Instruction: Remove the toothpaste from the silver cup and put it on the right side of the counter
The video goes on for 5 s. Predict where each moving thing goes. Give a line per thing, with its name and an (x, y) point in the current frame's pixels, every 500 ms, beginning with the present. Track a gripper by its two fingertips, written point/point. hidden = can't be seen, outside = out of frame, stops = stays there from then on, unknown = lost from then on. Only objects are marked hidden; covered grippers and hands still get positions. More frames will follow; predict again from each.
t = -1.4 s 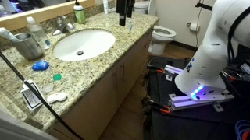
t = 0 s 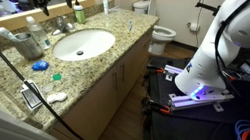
white toothpaste tube: (14, 40) (14, 40) (14, 40) (14, 40) (14, 40) (14, 40) (14, 40) (14, 40) (12, 40) (12, 40) (6, 39)
silver metal cup: (28, 46) (28, 46) (28, 46) (28, 46) (28, 46) (28, 46) (28, 46) (28, 46) (28, 46) (27, 46) (23, 50)
black robot gripper: (47, 16)/(70, 7) outside (0, 29)/(17, 19) (0, 31)/(17, 20) (0, 33)/(18, 22) (0, 36)/(19, 23) (0, 39)/(15, 28) (0, 43)/(11, 33) (4, 39)/(12, 35) (7, 37)/(13, 35) outside

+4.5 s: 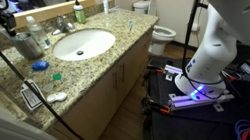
white toothpaste tube: (12, 40) (6, 39) (0, 27) hidden hidden hidden (100, 0) (104, 3) (110, 8) (116, 12) (120, 16)
silver metal cup: (27, 46) (23, 51) (22, 52) stops
black robot gripper: (7, 37)/(13, 35) outside outside outside outside outside outside outside outside (116, 6)/(118, 5) (118, 10)/(121, 10)

